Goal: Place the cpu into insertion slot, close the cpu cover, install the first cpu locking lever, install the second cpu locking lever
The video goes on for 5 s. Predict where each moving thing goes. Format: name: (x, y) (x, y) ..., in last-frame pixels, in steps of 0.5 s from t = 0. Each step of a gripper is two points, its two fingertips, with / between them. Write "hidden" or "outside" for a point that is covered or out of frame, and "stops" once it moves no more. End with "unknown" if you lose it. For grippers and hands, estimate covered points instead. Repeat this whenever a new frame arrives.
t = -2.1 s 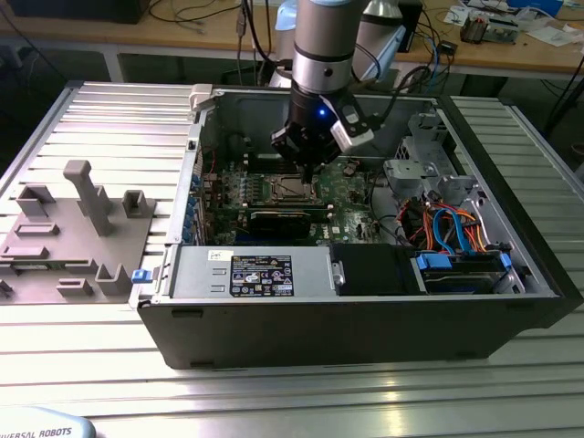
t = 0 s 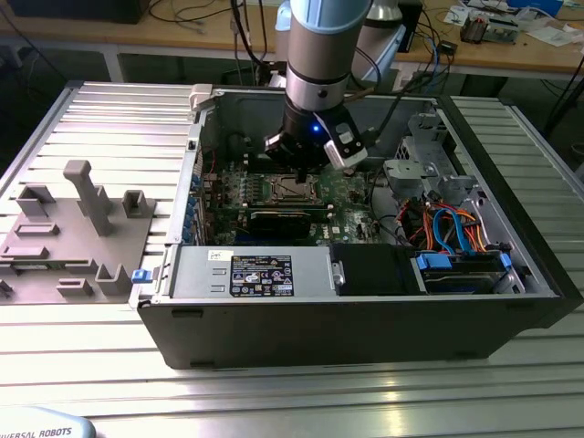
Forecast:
metal CPU locking lever: (310, 190) (309, 190) (308, 190) (307, 191) (306, 191) (304, 192) (302, 193) (300, 194) (298, 195) stops
gripper: (301, 180)/(300, 180) (299, 180)/(299, 180) (299, 185)/(299, 185) (299, 188)/(298, 188) (299, 190)/(298, 190) (298, 193)/(297, 193) (293, 193)/(292, 193) (288, 194)/(288, 194) (286, 193)/(286, 193) (283, 193)/(283, 193) (281, 195)/(280, 195)

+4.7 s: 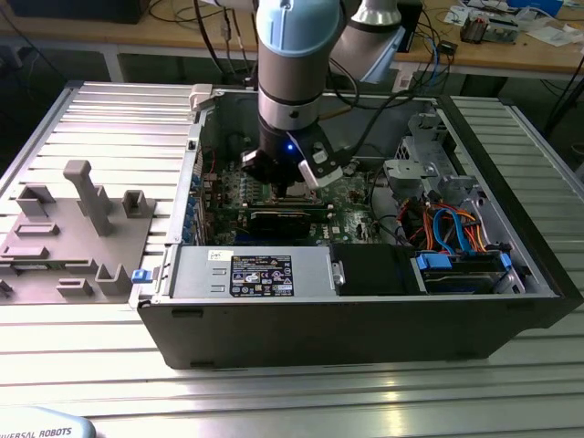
gripper: (282, 194)/(281, 194) (280, 196)/(280, 196) (278, 198)/(277, 198) (274, 200)/(274, 200) (271, 200)/(271, 200) (269, 200)/(269, 200) (269, 200)/(268, 200) (269, 200)/(268, 200) (268, 200)/(268, 200) (272, 198)/(272, 198) (282, 197)/(282, 197)

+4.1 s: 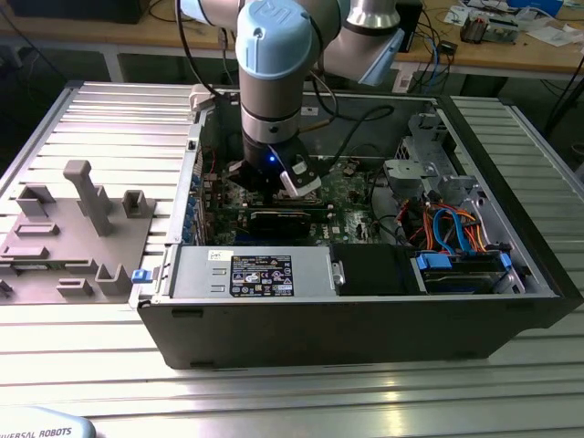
gripper: (269, 200)/(268, 200) (274, 197)/(274, 197) (285, 197)/(284, 197) (294, 195)/(293, 195) (297, 200)/(296, 200) (297, 200)/(297, 200) (298, 200)/(298, 200) (298, 197)/(298, 197) (298, 195)/(297, 195) (298, 192)/(297, 192) (298, 187)/(298, 187)

